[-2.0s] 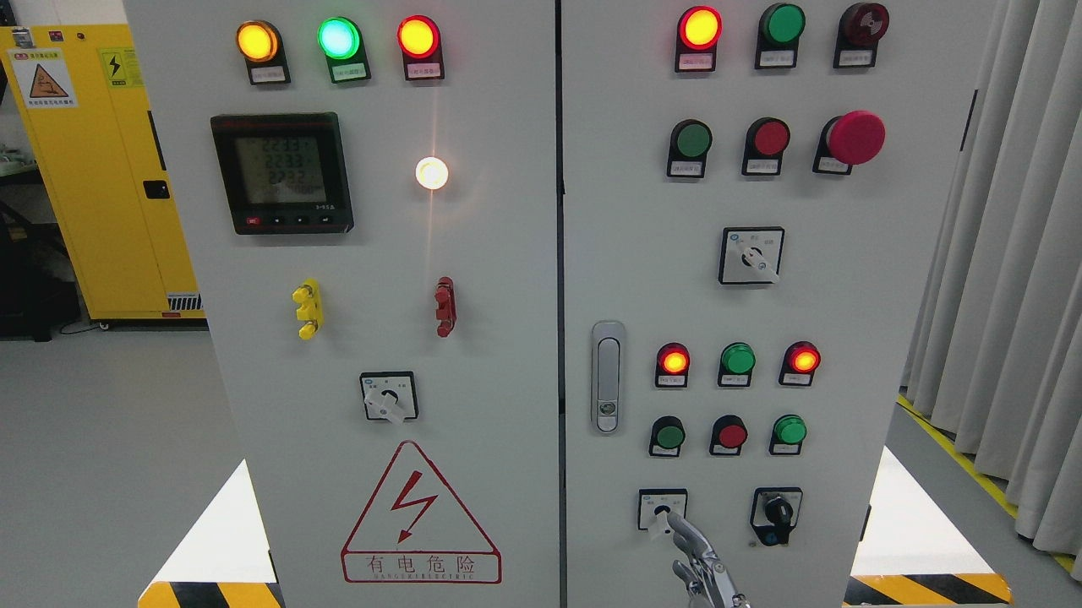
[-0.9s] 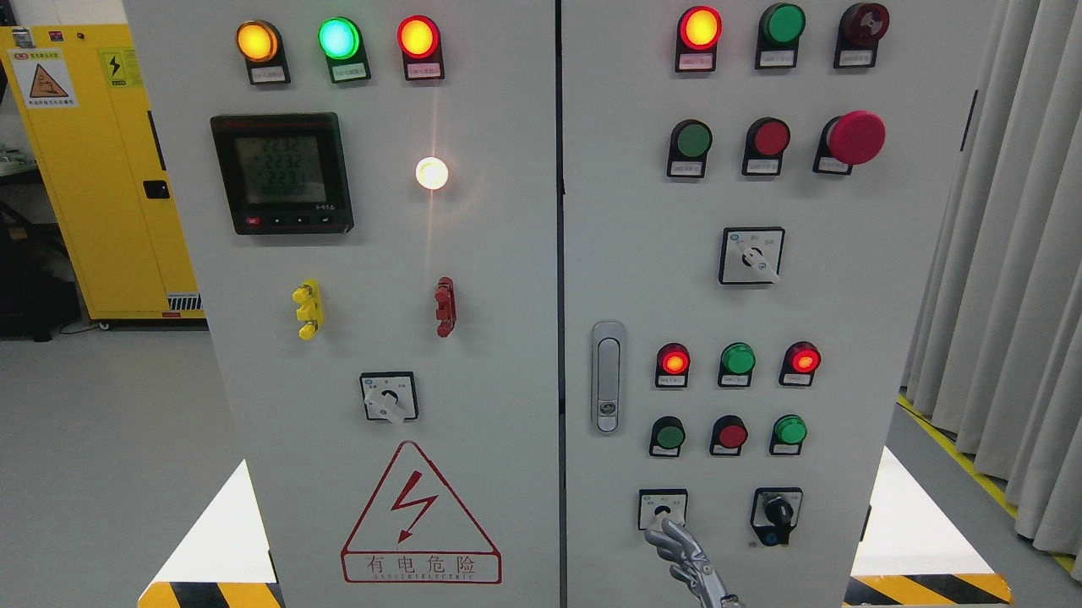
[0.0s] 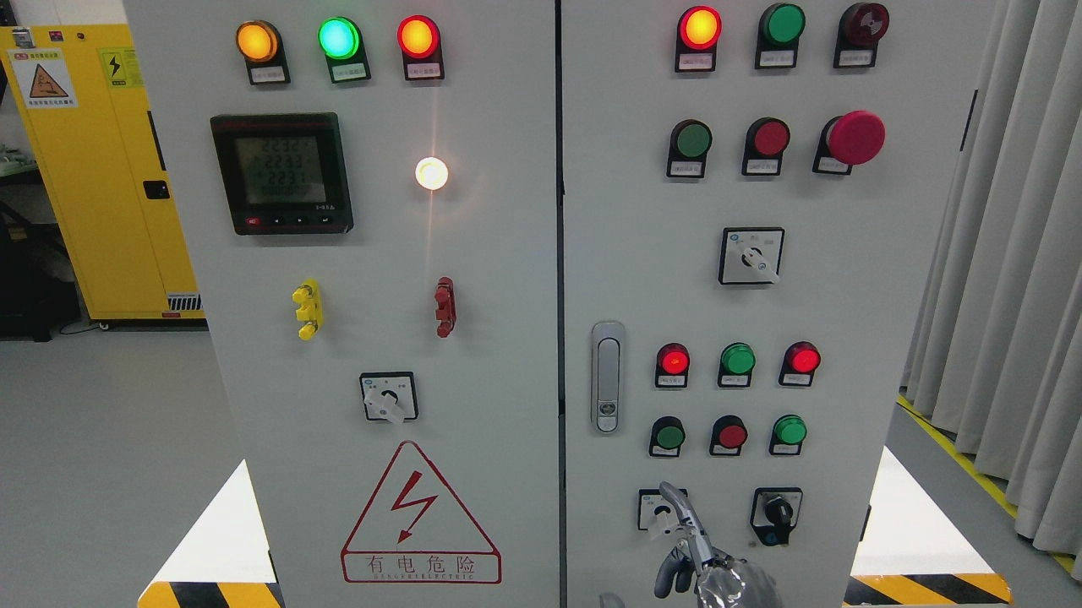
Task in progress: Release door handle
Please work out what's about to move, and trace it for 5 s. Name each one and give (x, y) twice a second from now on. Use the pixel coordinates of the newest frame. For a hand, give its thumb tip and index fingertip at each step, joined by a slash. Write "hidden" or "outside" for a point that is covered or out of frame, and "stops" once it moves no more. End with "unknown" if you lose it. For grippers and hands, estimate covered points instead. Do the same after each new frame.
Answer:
robot hand: (607, 596)/(663, 485) (587, 578)/(634, 464) (578, 559)/(614, 448) (583, 529)/(615, 424) (583, 514)/(607, 407) (581, 510)/(607, 406) (579, 506)/(607, 406) (578, 504)/(607, 405) (578, 507)/(607, 405) (576, 511)/(607, 406) (575, 515)/(607, 409)

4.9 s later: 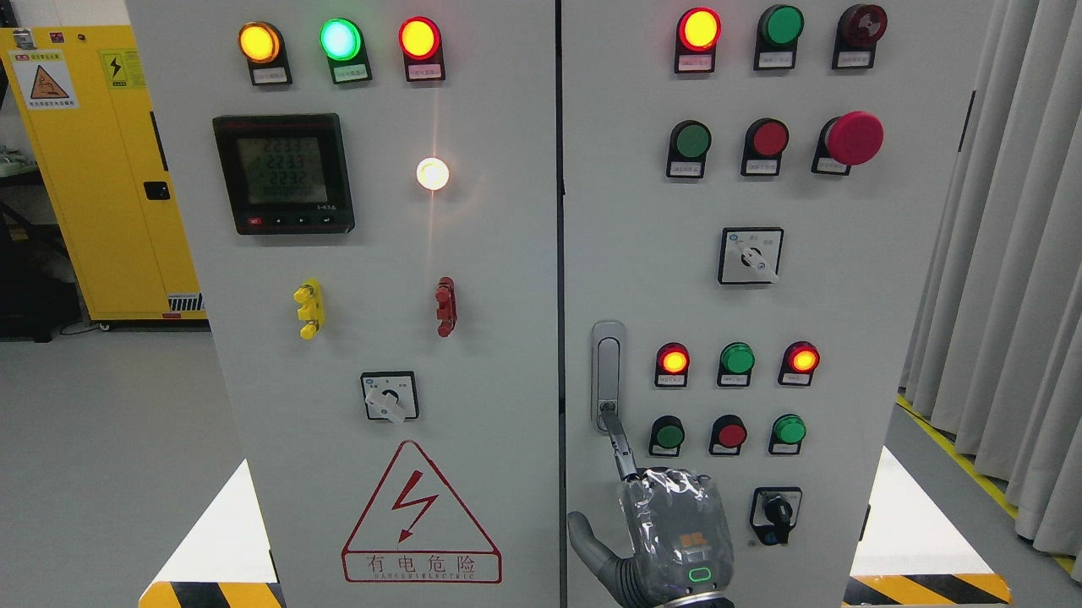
robot hand: (575, 515)/(607, 409) (575, 517)/(607, 410) (575, 521)/(606, 412) (575, 523)/(605, 414) (577, 521)/(608, 417) (582, 515)/(608, 416) (592, 502)/(615, 449) (586, 486)/(624, 446) (580, 471)/(633, 444) (576, 451)/(637, 429) (575, 426)/(632, 401)

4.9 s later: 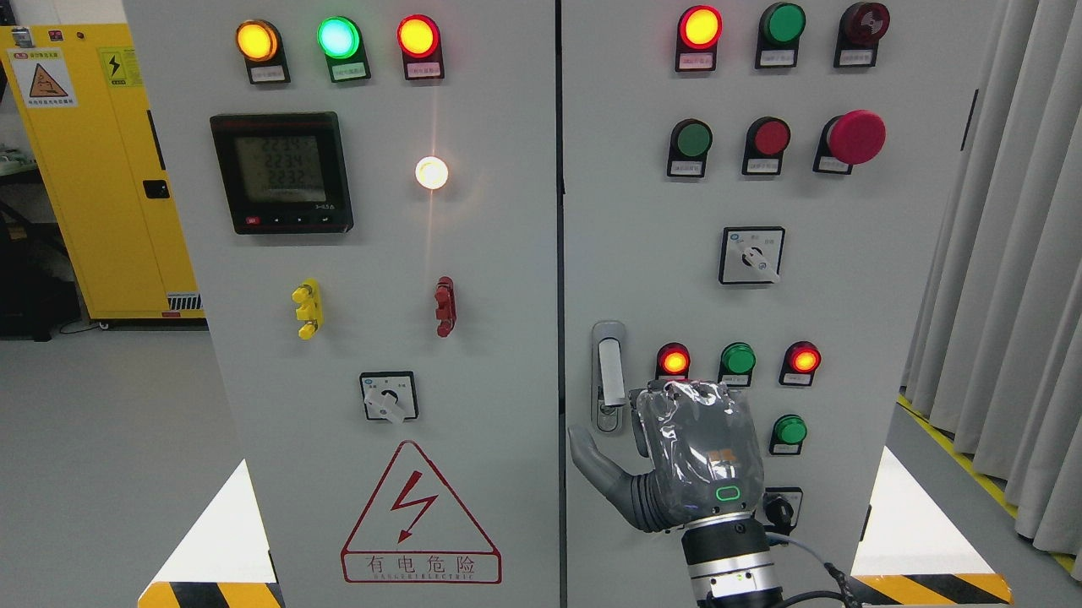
robot hand: (575, 429)/(632, 402) (578, 414)/(630, 394) (581, 401)/(629, 388) (586, 397)/(629, 388) (591, 395)/(629, 388) (595, 393)/(632, 388) (599, 392)/(634, 388) stops

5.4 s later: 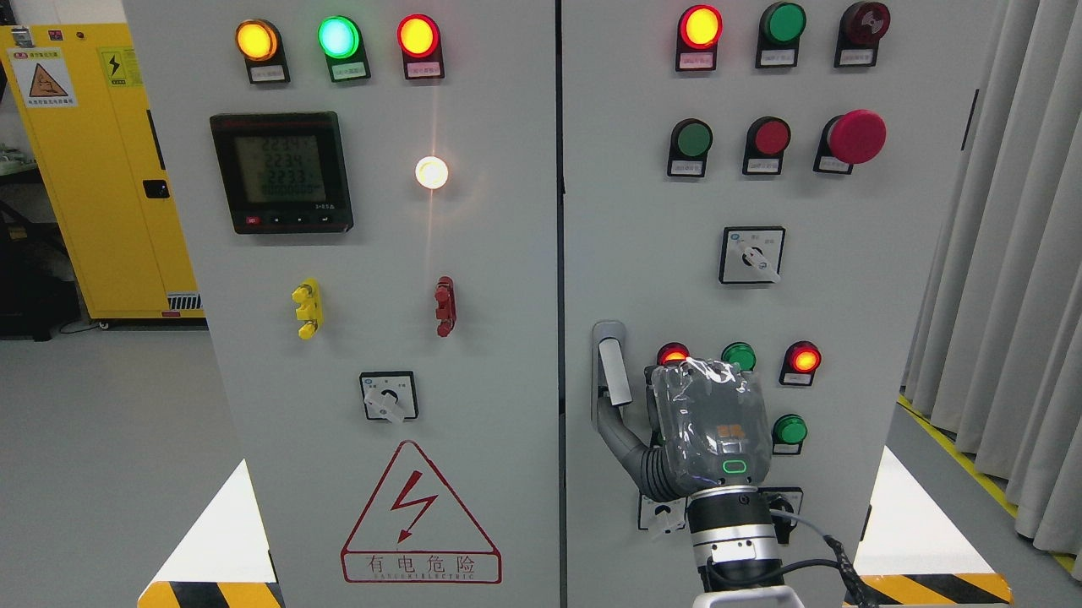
robot hand: (605, 395)/(649, 390) (607, 394)/(652, 389) (609, 393)/(654, 388) (615, 393)/(659, 389) (621, 392)/(664, 390) (625, 392)/(667, 390) (629, 392)/(671, 390) (629, 391)/(674, 388) (631, 390)/(677, 388) stops

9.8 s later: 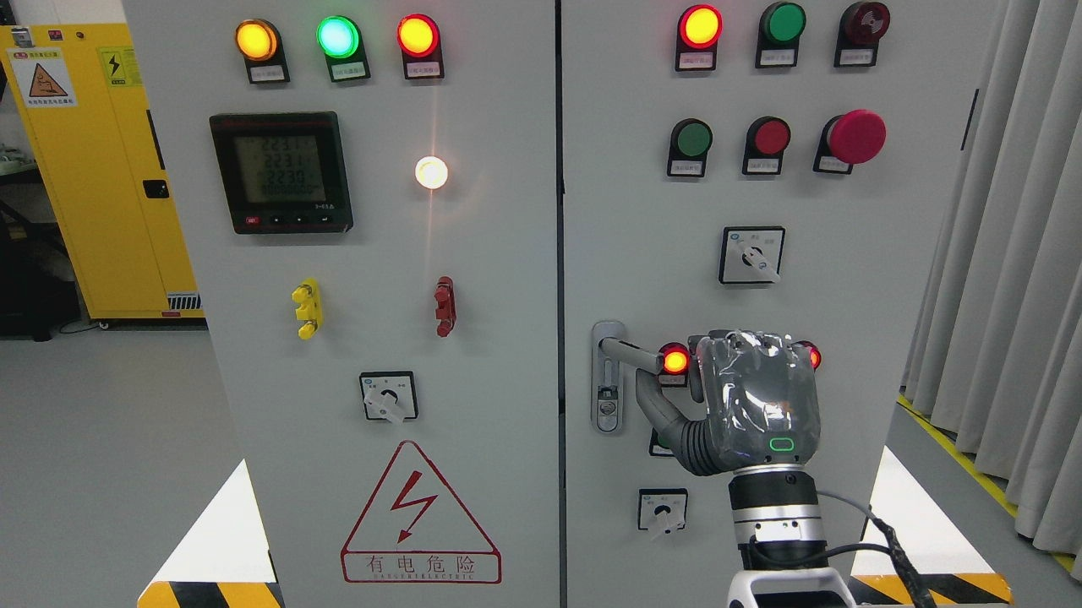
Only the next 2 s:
robot hand: (642, 372)/(692, 370) (642, 370)/(692, 368) (649, 383)/(696, 378) (670, 413)/(711, 392) (695, 446)/(728, 407)

